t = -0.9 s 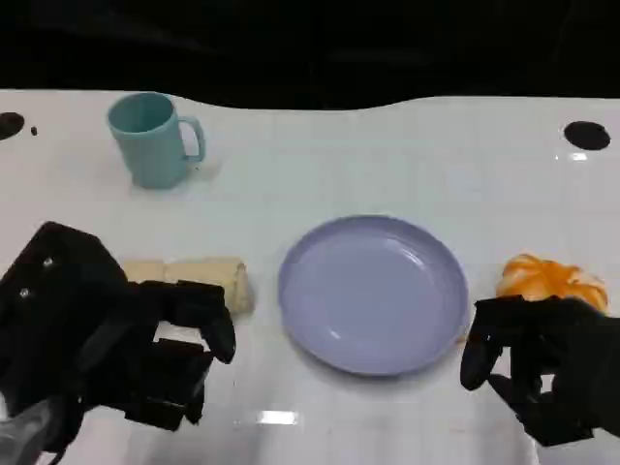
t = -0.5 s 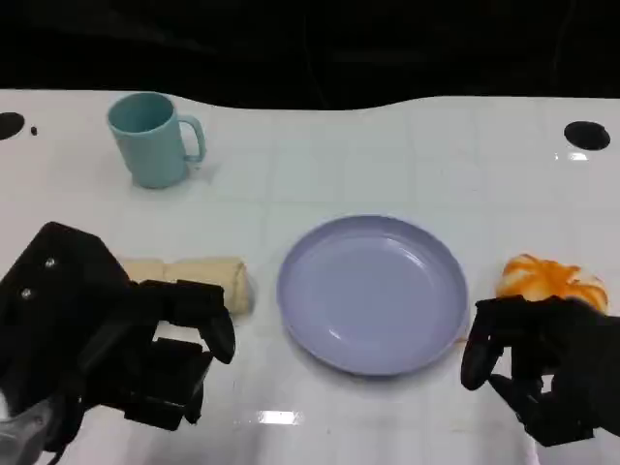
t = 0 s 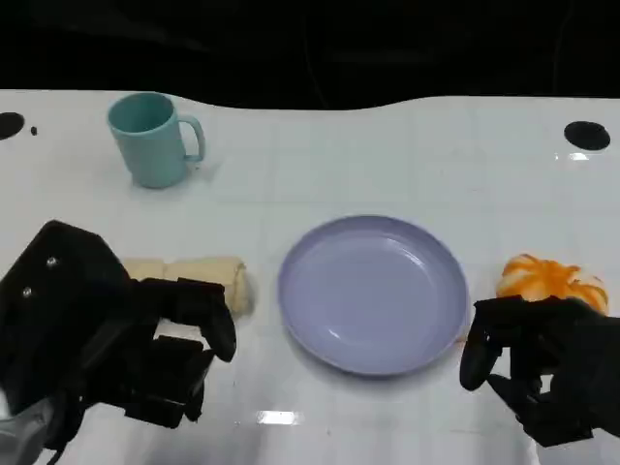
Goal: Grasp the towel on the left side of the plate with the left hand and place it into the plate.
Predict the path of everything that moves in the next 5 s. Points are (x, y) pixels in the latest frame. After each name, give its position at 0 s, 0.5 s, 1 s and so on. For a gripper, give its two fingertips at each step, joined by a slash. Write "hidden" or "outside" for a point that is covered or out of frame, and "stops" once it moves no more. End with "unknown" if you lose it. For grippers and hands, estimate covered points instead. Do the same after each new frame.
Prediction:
rolled beige towel: (157, 289) (157, 289) (157, 289) (157, 289) (155, 289) (148, 293) (158, 293) (187, 258) (269, 245) (332, 266) (360, 280)
left black gripper: (213, 352)/(229, 359) (226, 332)/(252, 301) (220, 337)/(230, 235) (199, 334)/(225, 221) (176, 323)/(204, 235) (164, 321)/(185, 264) (172, 320)/(194, 266) (205, 286)/(215, 224) (282, 277)/(299, 214) (341, 298)/(366, 240) (366, 318)/(396, 246)
right black gripper: (488, 377)/(468, 388) (485, 378)/(465, 389) (484, 377)/(464, 389) (483, 376)/(463, 388) (483, 379)/(463, 392) (483, 380)/(462, 393) (483, 381)/(463, 393) (482, 381)/(462, 393) (480, 381)/(460, 392) (477, 384)/(457, 395) (475, 387)/(454, 397)

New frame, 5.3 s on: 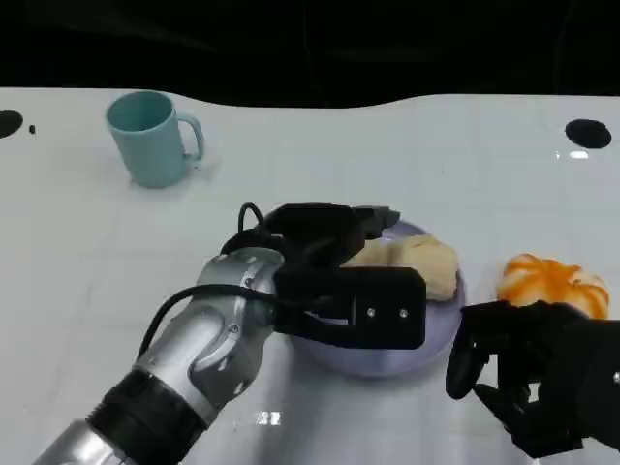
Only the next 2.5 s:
left black gripper: (366, 316)/(399, 216) (345, 290)/(372, 203) (305, 281)/(337, 231) (225, 379)/(254, 329) (208, 350)/(222, 349) (220, 352)/(235, 355)
right black gripper: (475, 387)/(454, 397) (472, 384)/(452, 395) (470, 381)/(449, 392) (472, 380)/(452, 391) (485, 375)/(466, 387) (492, 376)/(472, 387)

